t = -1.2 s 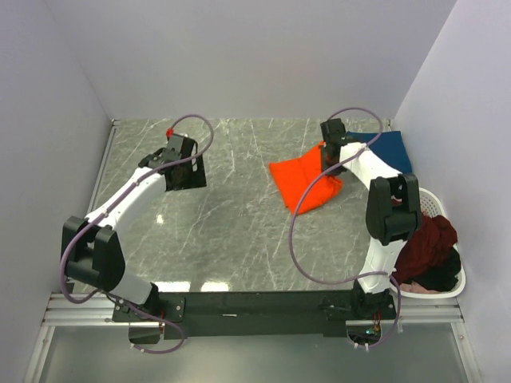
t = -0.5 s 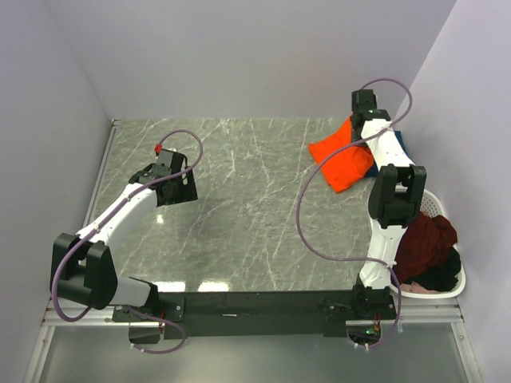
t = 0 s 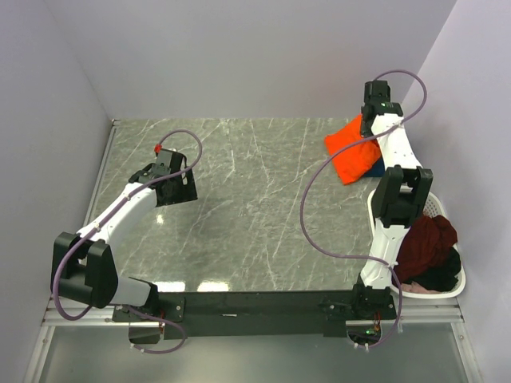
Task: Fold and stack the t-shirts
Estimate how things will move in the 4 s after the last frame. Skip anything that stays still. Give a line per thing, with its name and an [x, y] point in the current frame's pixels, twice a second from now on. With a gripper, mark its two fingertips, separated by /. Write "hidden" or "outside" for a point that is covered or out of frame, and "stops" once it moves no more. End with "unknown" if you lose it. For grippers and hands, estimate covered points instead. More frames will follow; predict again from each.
folded orange t-shirt: [358, 149] [366, 145] [370, 145] [376, 146] [382, 149] stops
robot's left gripper: [166, 202]/[191, 198] [166, 203]/[192, 198] [167, 203]/[193, 198] [168, 205]/[193, 200] [169, 208]/[194, 203] [169, 208]/[194, 204] [168, 206]/[193, 201] [152, 188]/[179, 179] [95, 188]/[123, 171]
robot's right gripper: [373, 137]/[373, 137] [375, 129]/[375, 129] [384, 129]/[384, 129] [398, 140]/[398, 140] [406, 145]/[406, 145] [408, 148]/[420, 147] [416, 134]/[429, 136] [411, 121]/[426, 131] [402, 173]/[424, 187]

